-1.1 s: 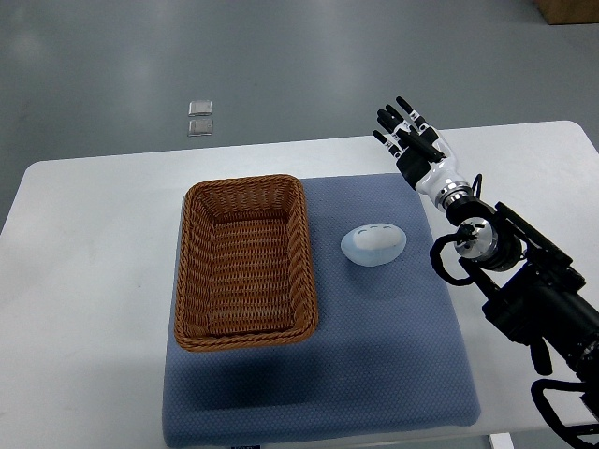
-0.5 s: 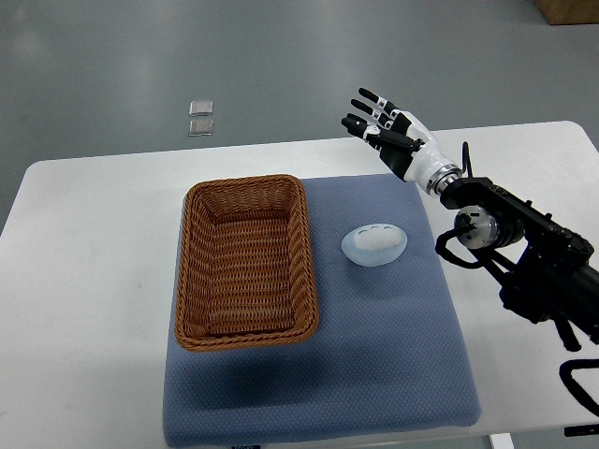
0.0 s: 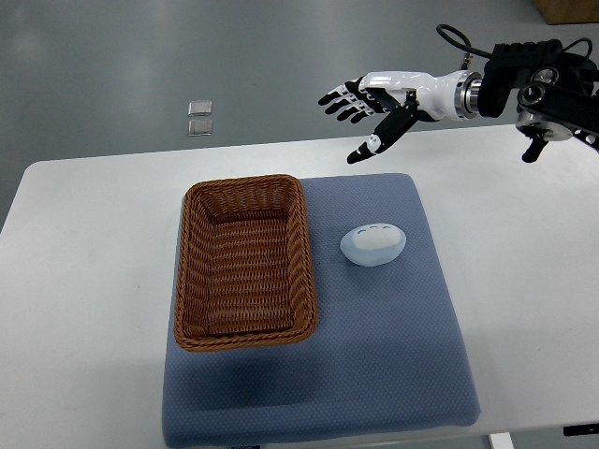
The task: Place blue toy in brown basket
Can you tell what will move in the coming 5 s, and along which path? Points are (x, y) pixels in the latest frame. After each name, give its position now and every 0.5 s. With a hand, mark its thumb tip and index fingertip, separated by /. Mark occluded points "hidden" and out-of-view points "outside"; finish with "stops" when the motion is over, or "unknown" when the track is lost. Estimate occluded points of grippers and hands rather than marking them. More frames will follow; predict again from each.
light blue egg-shaped plush toy: (373, 245) (373, 245) (373, 245) (374, 246) (378, 250) (353, 171) (232, 207) (243, 228) (254, 251) (253, 257) (248, 261)
black and white five-fingered robot hand: (350, 160)/(320, 102) (369, 193)/(319, 149) (375, 239)/(329, 199) (382, 264)/(341, 225) (380, 265)/(354, 235) (351, 183)/(329, 153) (232, 221)/(203, 189) (242, 241)/(221, 210) (252, 265)/(232, 233) (255, 266)/(228, 225) (241, 224)/(213, 172)

